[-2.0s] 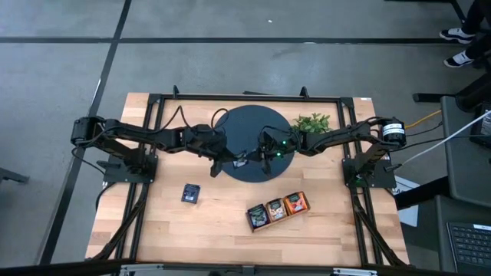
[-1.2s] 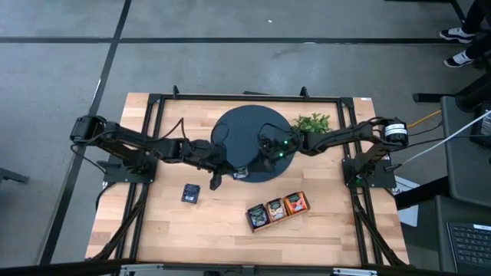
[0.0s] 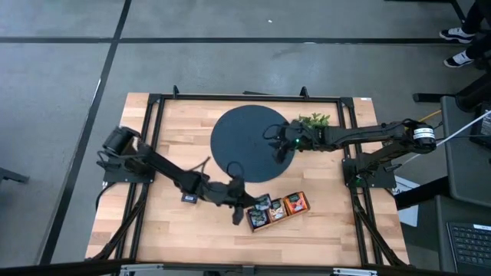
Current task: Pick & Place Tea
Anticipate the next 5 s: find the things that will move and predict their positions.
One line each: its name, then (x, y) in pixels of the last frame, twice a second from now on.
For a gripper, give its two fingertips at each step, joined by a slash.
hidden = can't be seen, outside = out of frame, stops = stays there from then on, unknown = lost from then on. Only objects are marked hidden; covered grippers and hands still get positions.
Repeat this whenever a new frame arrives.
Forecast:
black and green tea packet: (262, 202) (259, 209) (257, 210) (258, 214) stops
dark blue tea packet: (191, 193) hidden hidden hidden hidden hidden hidden (207, 191) (226, 185) (228, 184) (230, 182)
robot's left gripper: (259, 202)/(259, 202) (258, 210)/(258, 210) (253, 210)/(254, 211) (252, 205)/(253, 208) (242, 197)/(244, 202) (201, 184)/(202, 187) (184, 194)/(185, 195) (199, 194)/(199, 194) (217, 187)/(218, 187) (220, 187)/(220, 187) (223, 184)/(223, 184)
robot's right gripper: (268, 144)/(272, 138) (279, 151)/(283, 145) (279, 155)/(282, 149) (278, 155)/(282, 149) (276, 157)/(280, 151) (269, 166)/(272, 159) (258, 182)/(259, 174) (248, 188)/(247, 181) (246, 181)/(247, 175) (239, 184)/(240, 179) (240, 188)/(241, 183)

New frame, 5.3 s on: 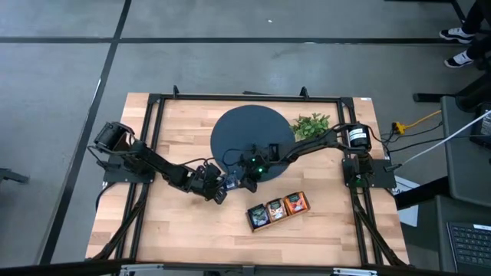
dark blue tea packet: (231, 182) (233, 182) (235, 182) (236, 183) (236, 184) (236, 183) (237, 181) (241, 175) (255, 154) (256, 137) (256, 129)
robot's left gripper: (224, 184)/(224, 184) (229, 186)/(229, 186) (231, 186)/(231, 186) (227, 193)/(227, 193) (229, 192)/(229, 192) (231, 186)/(231, 186) (231, 184)/(232, 184) (234, 188)/(234, 188) (238, 163)/(239, 164) (238, 137)/(242, 137) (244, 124)/(245, 122)
robot's right gripper: (240, 188)/(241, 183) (241, 189)/(243, 184) (241, 185)/(243, 180) (242, 184)/(244, 180) (242, 185)/(244, 180) (243, 185)/(244, 181) (241, 183)/(241, 182) (245, 182)/(245, 182) (261, 161)/(261, 160) (263, 135)/(264, 135) (258, 130)/(258, 130)

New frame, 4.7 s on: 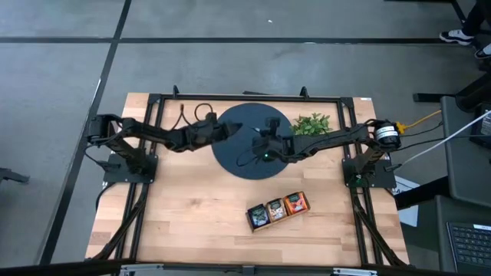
dark blue tea packet: (258, 131) (255, 127) (254, 126) (251, 128) (250, 131) (249, 142) (249, 168) (250, 191) (255, 209) (258, 215) (259, 215)
robot's left gripper: (239, 128)/(242, 126) (244, 125)/(246, 123) (243, 124)/(245, 122) (245, 126)/(246, 125) (246, 128)/(246, 128) (248, 137)/(248, 137) (247, 167)/(247, 167) (248, 187)/(248, 187) (252, 207)/(252, 207) (255, 215)/(255, 215) (257, 213)/(257, 213)
robot's right gripper: (262, 132)/(262, 132) (259, 128)/(259, 127) (256, 127)/(256, 127) (254, 130)/(254, 129) (252, 137)/(252, 134) (264, 156)/(264, 147) (277, 172)/(275, 163) (285, 169)/(284, 159) stops

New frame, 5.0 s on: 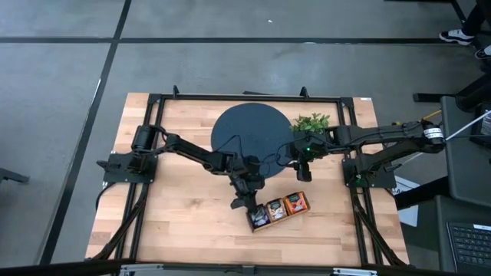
robot's left gripper: (257, 213)/(257, 213) (257, 211)/(256, 213) (261, 202)/(259, 205) (261, 188)/(258, 193) (247, 176)/(245, 181) (234, 167)/(232, 172) (222, 163)/(220, 168) (213, 163)/(211, 168) (208, 163)/(205, 168) (200, 158)/(198, 164) (198, 151)/(198, 156)
robot's right gripper: (286, 167)/(286, 157) (287, 167)/(286, 157) (291, 167)/(289, 158) (299, 164)/(298, 154) (315, 169)/(311, 158) (334, 170)/(328, 159) (335, 180)/(330, 169) (322, 175)/(318, 164) (317, 170)/(314, 159) (314, 167)/(311, 157) (312, 165)/(309, 155)

